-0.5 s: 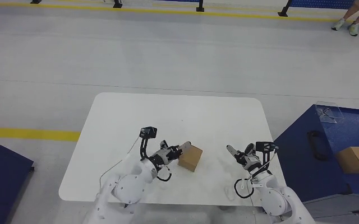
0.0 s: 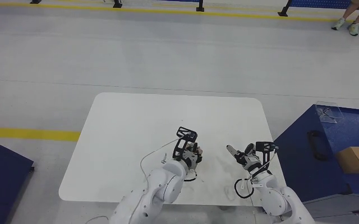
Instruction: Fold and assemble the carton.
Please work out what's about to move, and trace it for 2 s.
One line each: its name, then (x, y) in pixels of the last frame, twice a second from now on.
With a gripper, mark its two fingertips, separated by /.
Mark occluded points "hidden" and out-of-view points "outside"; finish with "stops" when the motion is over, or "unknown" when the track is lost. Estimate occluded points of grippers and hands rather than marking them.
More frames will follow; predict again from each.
robot's left gripper: (198, 147)/(200, 147) (201, 148)/(201, 148) (201, 145)/(201, 145) (202, 145)/(202, 145) (204, 139)/(204, 139)

